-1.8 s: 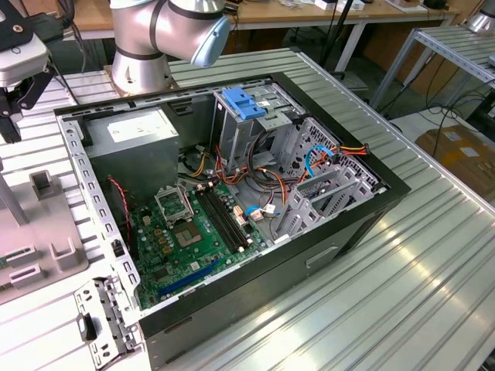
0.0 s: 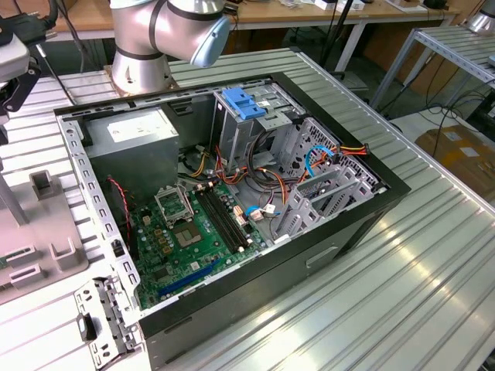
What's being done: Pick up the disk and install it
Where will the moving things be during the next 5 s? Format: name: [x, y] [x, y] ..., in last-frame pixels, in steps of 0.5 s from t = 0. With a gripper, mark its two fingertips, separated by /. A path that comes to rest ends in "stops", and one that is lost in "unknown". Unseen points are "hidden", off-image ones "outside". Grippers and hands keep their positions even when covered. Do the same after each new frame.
gripper: [3, 143]/[2, 143] outside outside outside outside outside outside outside outside outside outside

